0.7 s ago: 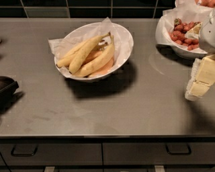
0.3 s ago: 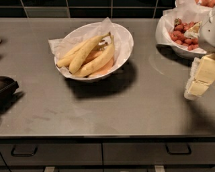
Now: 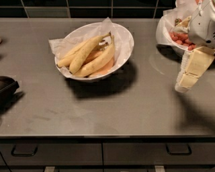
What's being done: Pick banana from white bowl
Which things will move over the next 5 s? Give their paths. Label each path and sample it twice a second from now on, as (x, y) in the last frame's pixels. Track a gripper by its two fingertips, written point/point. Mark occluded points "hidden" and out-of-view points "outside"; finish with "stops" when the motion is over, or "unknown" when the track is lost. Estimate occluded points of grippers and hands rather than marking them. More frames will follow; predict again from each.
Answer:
robot gripper: (181, 90)/(172, 30) (180, 89)/(171, 30) (168, 81)/(158, 24) (150, 70)/(139, 15) (132, 58)/(119, 6) (120, 58)/(105, 9) (108, 57)/(90, 12) (98, 57)/(78, 17) (93, 57)/(74, 22) (88, 55)/(75, 28) (89, 57)/(76, 32)

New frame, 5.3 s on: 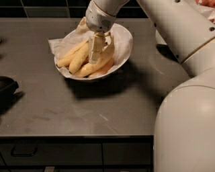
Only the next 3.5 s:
yellow banana: (85, 51) (85, 51) (85, 51) (84, 50) (86, 49) (91, 41) (94, 30) (95, 24)
robot gripper: (92, 62)/(78, 32) (91, 62)/(78, 35) (87, 60)/(76, 39) (85, 57)/(79, 45) (86, 53)/(82, 43) (91, 44)/(87, 33) (96, 32)/(92, 22) (99, 24)/(95, 15)

